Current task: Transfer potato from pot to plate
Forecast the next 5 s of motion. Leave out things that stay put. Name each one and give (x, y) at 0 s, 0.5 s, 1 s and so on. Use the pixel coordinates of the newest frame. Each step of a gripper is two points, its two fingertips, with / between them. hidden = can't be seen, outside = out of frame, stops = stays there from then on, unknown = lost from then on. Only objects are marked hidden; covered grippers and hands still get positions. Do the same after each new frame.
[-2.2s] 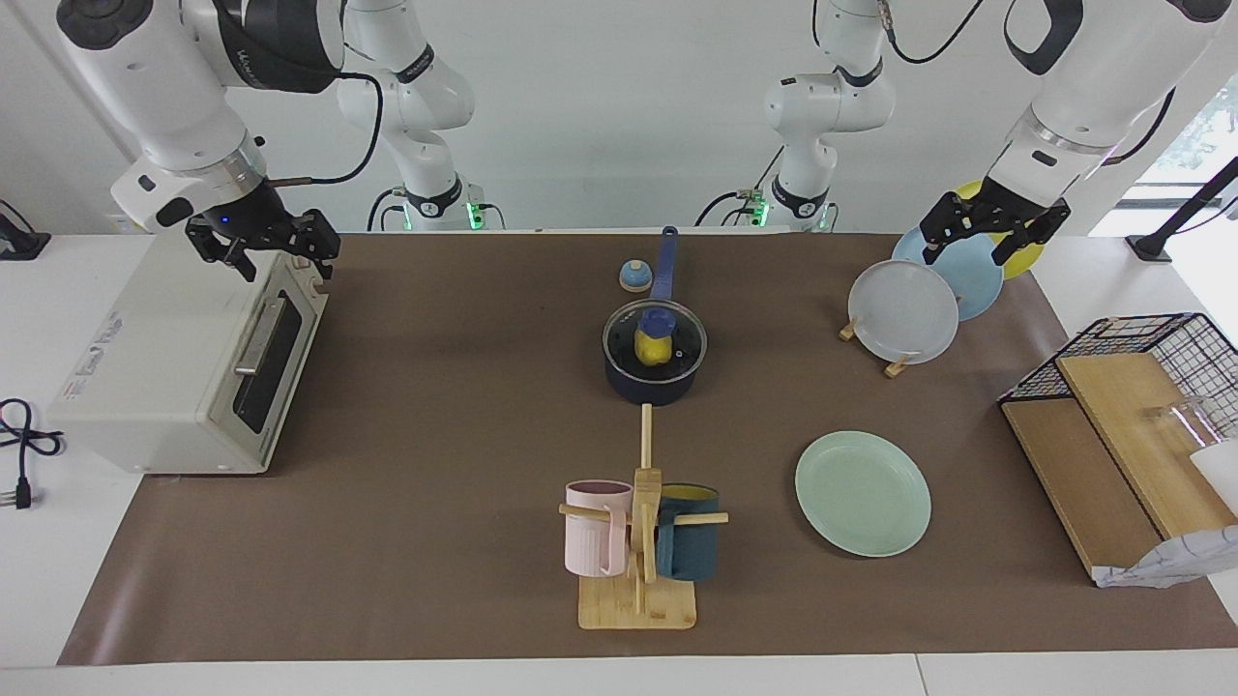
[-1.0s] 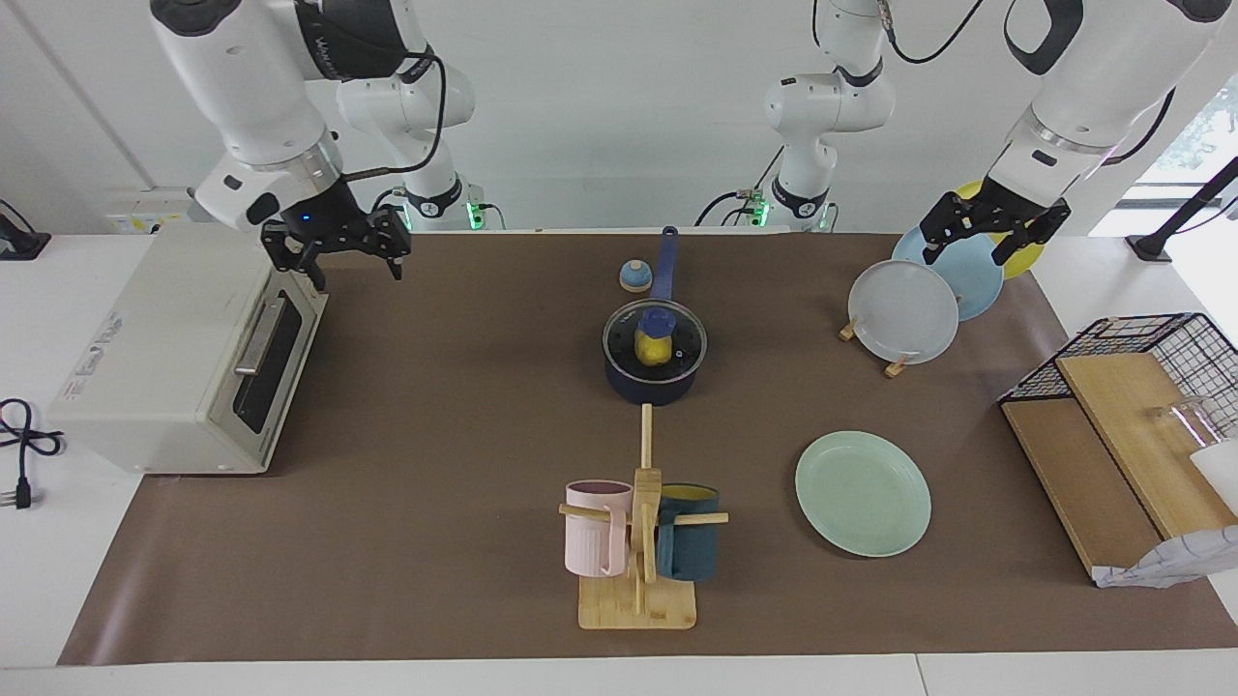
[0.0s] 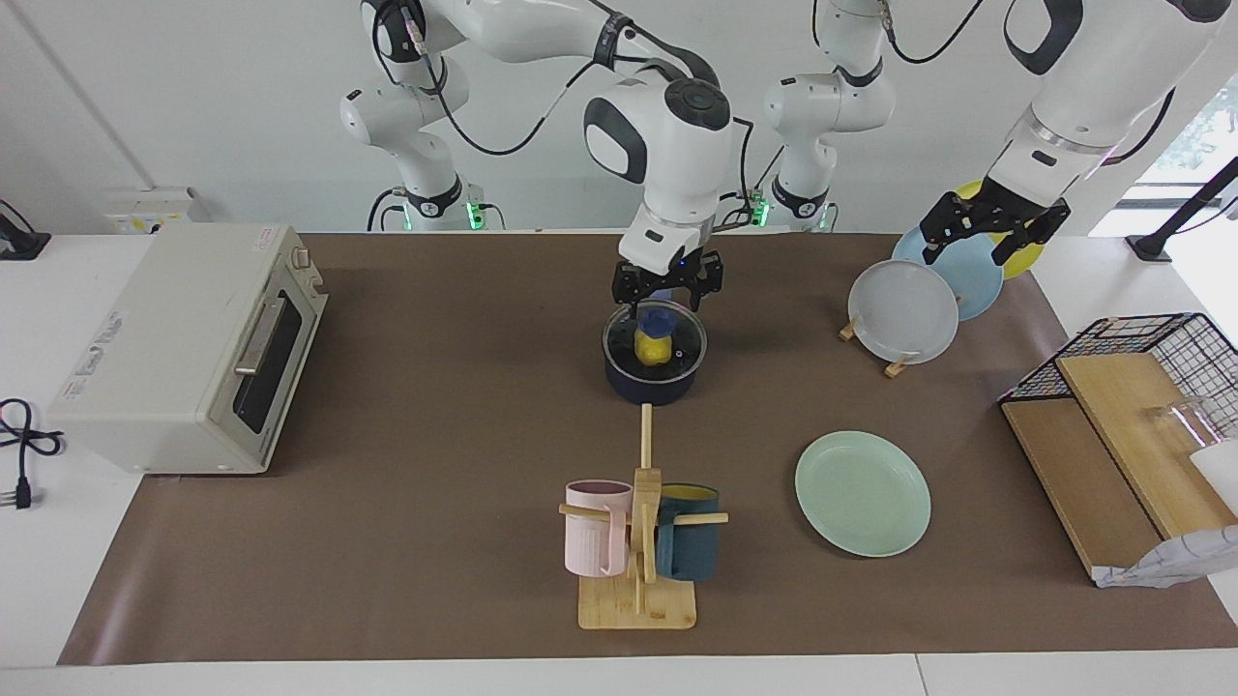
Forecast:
glass lid with blue knob: (654, 340) (654, 340) (654, 340) (653, 340) (650, 341) (616, 348) (470, 385) (386, 403) stops
robot's left gripper: (932, 259)/(997, 259) (932, 259)/(997, 259) (932, 259)/(997, 259) (932, 259)/(997, 259) (932, 259)/(997, 259) (929, 259)/(994, 259) (865, 266)/(929, 263) (682, 293)/(737, 289) (632, 339)/(682, 335) (623, 339)/(671, 333) (617, 344)/(664, 337)
robot's right gripper: (634, 315)/(690, 309) (635, 338)/(689, 331) (630, 335)/(683, 328) (629, 336)/(678, 330) (636, 337)/(671, 331) (598, 339)/(638, 332) (424, 384)/(467, 372) (364, 403)/(402, 391) (364, 397)/(400, 386) (342, 392)/(399, 375) (294, 306)/(363, 296)

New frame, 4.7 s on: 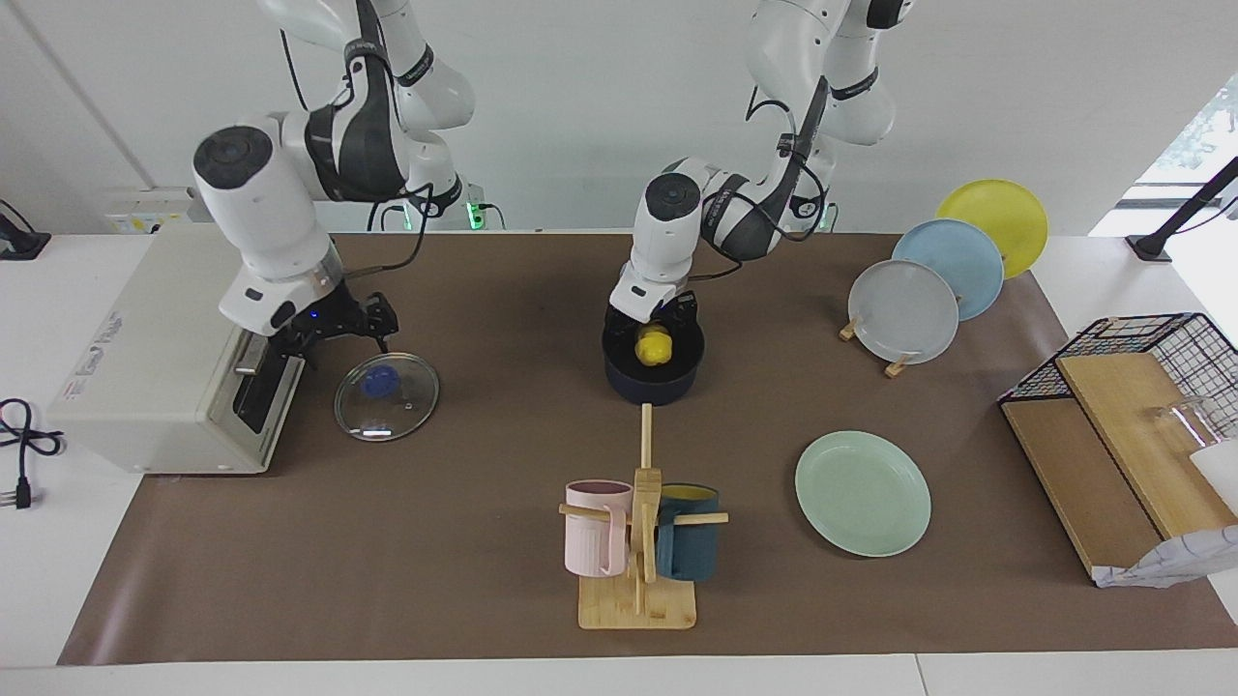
yellow potato: (654, 344) (649, 346) (641, 348) (657, 348) (757, 356) (836, 412) (861, 482) stops
robot's left gripper: (622, 342)/(669, 335) (617, 345)/(663, 338) (623, 347)/(653, 342) (639, 353)/(669, 347) (722, 325)/(756, 317) (849, 419)/(883, 413) (847, 477)/(880, 472) (846, 477)/(882, 475) (877, 456)/(933, 452) (953, 324)/(1015, 317) (941, 256)/(1002, 250)
robot's right gripper: (319, 366)/(383, 351) (290, 293)/(360, 285) (286, 296)/(355, 289) (285, 294)/(355, 287) (279, 296)/(349, 291) (265, 294)/(336, 291) (253, 295)/(324, 294) stops

